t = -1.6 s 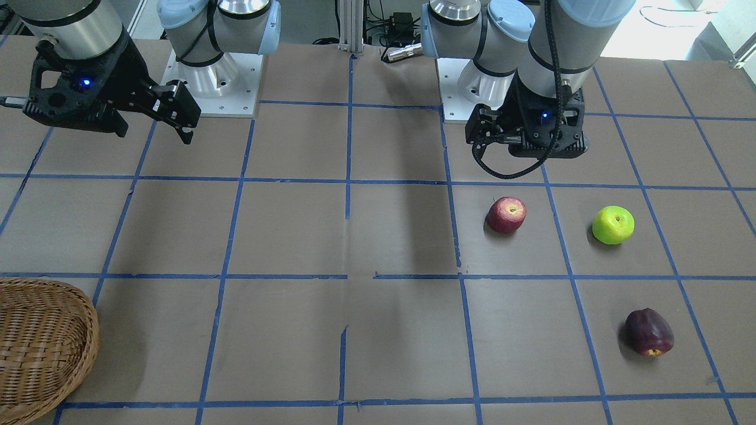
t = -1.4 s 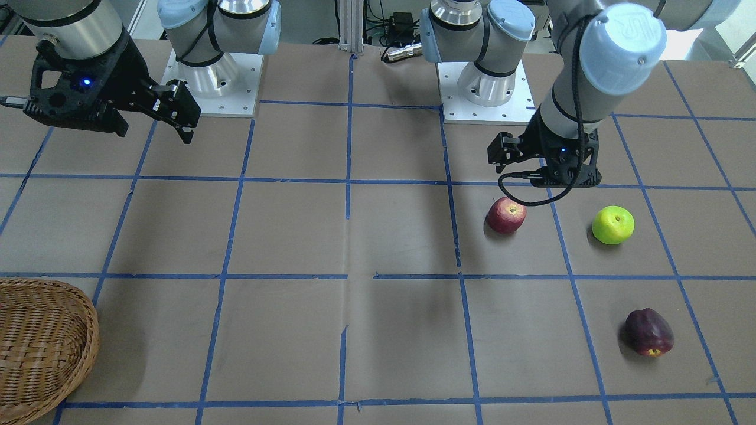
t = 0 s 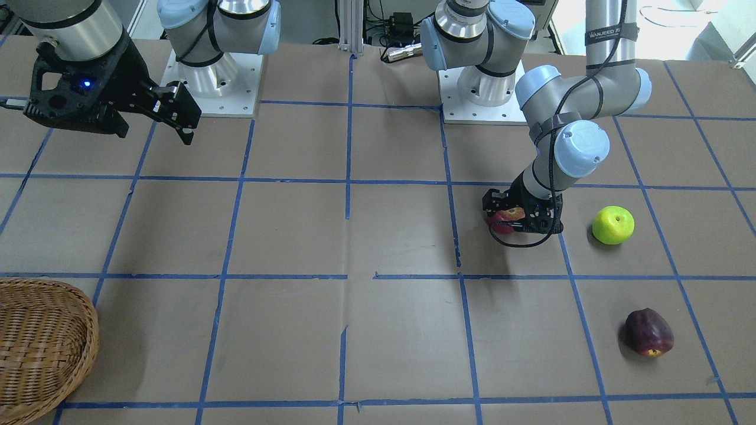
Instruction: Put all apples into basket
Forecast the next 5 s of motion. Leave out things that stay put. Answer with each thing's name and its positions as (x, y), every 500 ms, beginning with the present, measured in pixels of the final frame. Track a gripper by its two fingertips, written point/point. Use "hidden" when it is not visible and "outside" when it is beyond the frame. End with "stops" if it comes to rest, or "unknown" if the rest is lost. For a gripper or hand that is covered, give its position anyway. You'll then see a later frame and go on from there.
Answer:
red apple: (507, 215) (468, 224) (418, 232) (376, 240) (358, 248) (346, 254) stops
robot's left gripper: (519, 215)/(489, 213) (501, 220)/(470, 220) (431, 223)/(399, 226) (381, 230)/(349, 234) (363, 242)/(331, 248) (379, 244)/(338, 250) (475, 226)/(431, 234) (584, 217)/(536, 220) (632, 215)/(588, 211) (644, 219)/(602, 215) (632, 225)/(593, 219)
robot's right gripper: (187, 137)/(126, 130) (187, 137)/(126, 130) (187, 137)/(126, 130) (187, 137)/(126, 130) (186, 138)/(125, 131) (187, 142)/(127, 135) (207, 171)/(151, 165) (275, 214)/(223, 207) (341, 239)/(295, 234) (359, 250)/(315, 246) (364, 251)/(322, 249)

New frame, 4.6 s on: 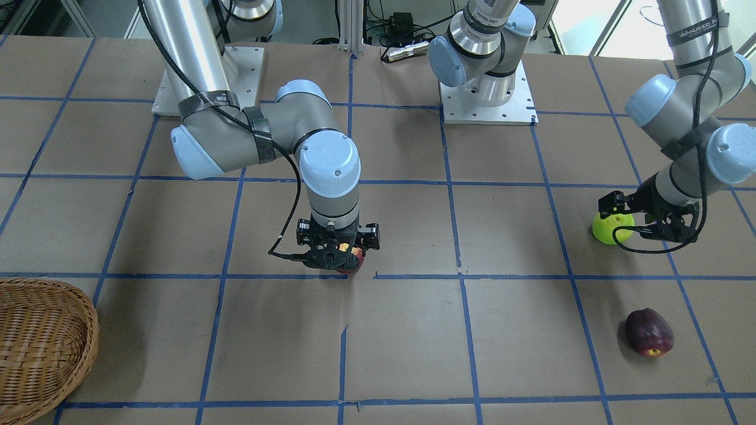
red apple: (346, 254) (346, 254) (346, 254) (341, 253) (186, 269) (48, 288) hidden hidden hidden hidden hidden
green apple: (613, 224) (613, 224) (612, 225) (599, 228) (522, 225) (447, 229) (395, 238) (351, 249) stops
robot's left gripper: (642, 220)/(601, 216) (628, 227)/(590, 221) (625, 231)/(592, 226) (603, 231)/(569, 225) (533, 219)/(498, 220) (439, 226)/(405, 233) (377, 239)/(344, 246) (366, 242)/(326, 247) (399, 244)/(355, 251) (514, 262)/(466, 265) (653, 284)/(606, 291)
robot's right gripper: (361, 251)/(317, 247) (364, 252)/(322, 250) (362, 256)/(322, 253) (349, 260)/(313, 257) (206, 275)/(162, 269) (29, 292)/outside outside outside outside (0, 306)/outside (188, 263)/(129, 265)

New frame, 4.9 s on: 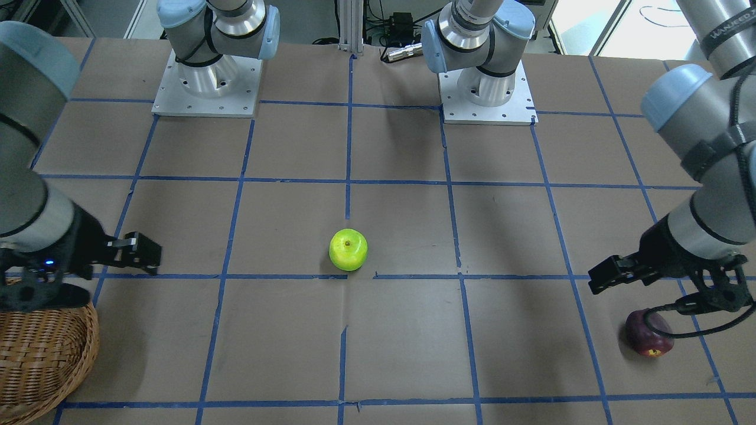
green apple: (347, 250) (347, 250) (347, 250) (347, 250) (347, 250) (309, 255) (203, 270) (97, 284) (20, 305) (0, 331) (0, 335)
dark purple apple: (648, 333) (648, 333) (648, 333) (647, 333) (645, 333) (637, 330) (616, 322) (596, 313) (547, 301) (456, 282) (391, 263)
robot's left gripper: (635, 281)/(588, 288) (691, 305)/(642, 303) (692, 330)/(644, 321) (683, 331)/(638, 323) (673, 335)/(630, 326) (657, 338)/(617, 330) (655, 340)/(622, 333) (631, 328)/(599, 320) (566, 304)/(533, 303) (455, 278)/(421, 287) (372, 252)/(339, 263)
robot's right gripper: (152, 268)/(90, 271) (297, 247)/(245, 243) (364, 246)/(319, 242) (369, 248)/(326, 244) (367, 252)/(325, 248) (363, 260)/(327, 256) (317, 272)/(278, 264) (131, 286)/(82, 278) (29, 321)/outside (5, 340)/outside outside

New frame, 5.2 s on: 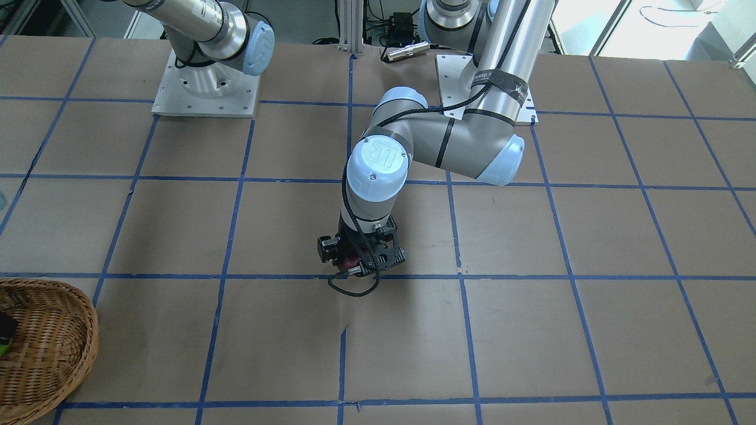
dark purple apple: (367, 256) (367, 256) (367, 256) (367, 256) (367, 256) (367, 256) (367, 256) (362, 256) (332, 257) (257, 264) (146, 288)
robot's left gripper: (369, 249)/(336, 260) (381, 245)/(339, 257) (406, 199)/(356, 206) (472, 145)/(417, 148) (529, 135)/(471, 132) (546, 134)/(488, 128) (551, 133)/(492, 127) stops
robot's right gripper: outside outside (112, 277)/(48, 275) (280, 247)/(223, 254) (346, 244)/(298, 255) (368, 245)/(324, 256) (385, 242)/(343, 253) (388, 255)/(348, 267) (380, 255)/(346, 264) (284, 268)/(241, 269) (102, 299)/(51, 299)

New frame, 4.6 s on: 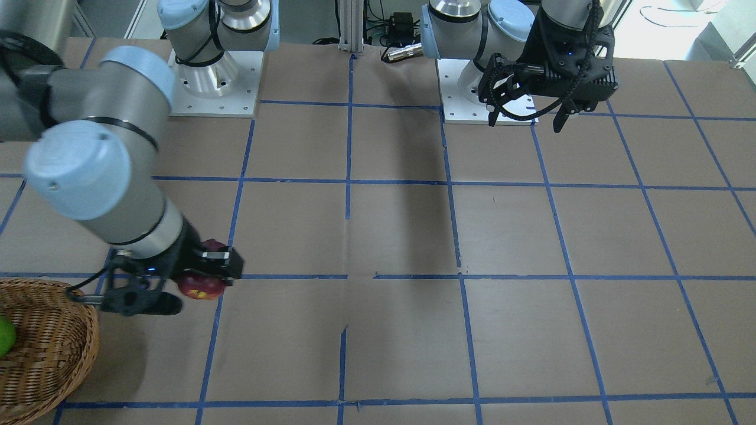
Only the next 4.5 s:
dark purple apple: (204, 270) (124, 295) (43, 320) (32, 332) stops
robot's right gripper: (231, 278)/(186, 277) (70, 309)/(19, 311) (44, 326)/outside (52, 339)/(5, 342) (43, 323)/outside (68, 241)/(3, 239) (123, 135)/(56, 130) (187, 113)/(126, 109) (209, 115)/(148, 112) (209, 107)/(149, 104)

